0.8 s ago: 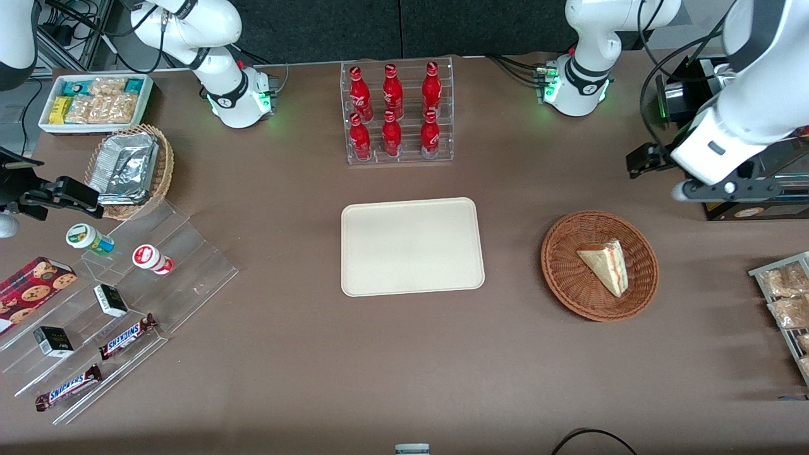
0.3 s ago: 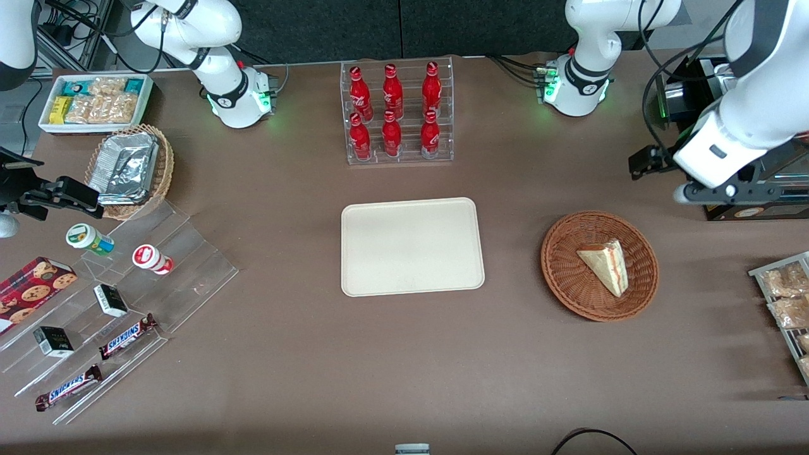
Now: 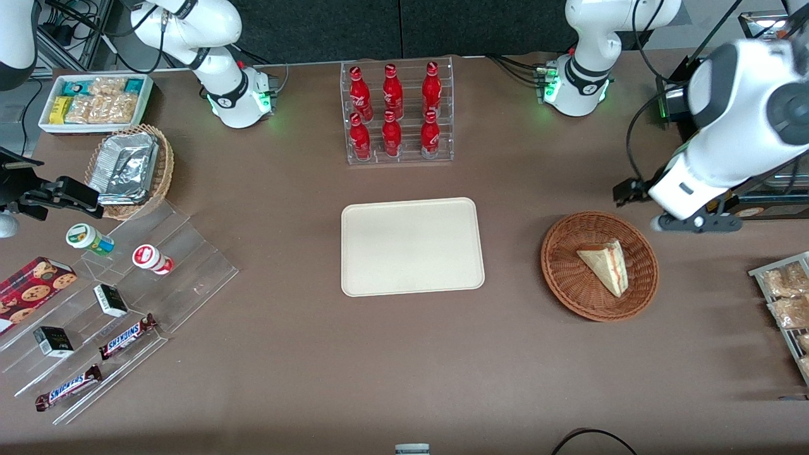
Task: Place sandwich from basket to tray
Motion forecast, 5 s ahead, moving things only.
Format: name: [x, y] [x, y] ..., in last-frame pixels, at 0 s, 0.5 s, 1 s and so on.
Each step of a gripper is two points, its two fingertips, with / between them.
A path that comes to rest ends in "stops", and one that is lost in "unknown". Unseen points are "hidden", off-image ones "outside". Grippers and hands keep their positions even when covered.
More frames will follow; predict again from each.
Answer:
triangular sandwich: [607, 265] [607, 265] [607, 265] [607, 265] [607, 265] [618, 265] [600, 261] [544, 254] [481, 252] [437, 252] [419, 251]
gripper: [621, 202]/[666, 202] [608, 236]/[646, 234] [608, 254]/[639, 240] [602, 264]/[630, 247] [598, 262]/[618, 249] [610, 257]/[619, 251] [620, 249]/[625, 246] [542, 236]/[549, 234] [475, 236]/[482, 235] [431, 238]/[437, 238] [415, 239]/[421, 239]

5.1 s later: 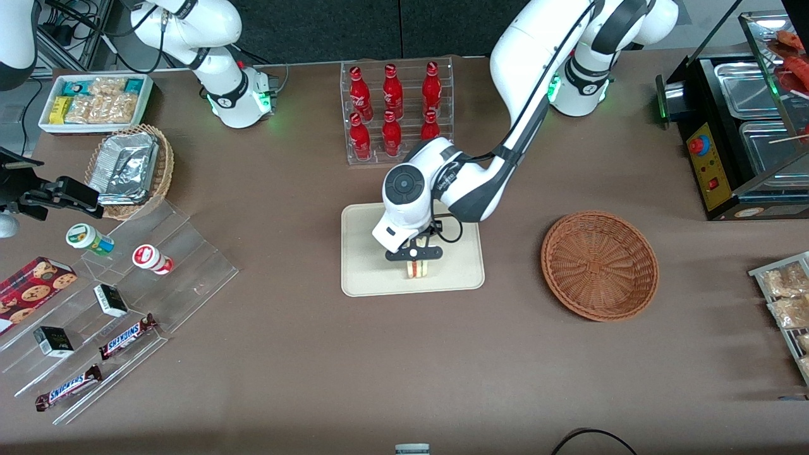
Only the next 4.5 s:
gripper: [414, 238]/[419, 238] [410, 237]/[416, 236] [399, 237]/[427, 235] [396, 242]/[431, 241] [416, 252]/[453, 248] [472, 272]/[513, 264] [509, 270]/[551, 264] [521, 259]/[564, 252] [559, 240]/[602, 238] [614, 201]/[661, 205]

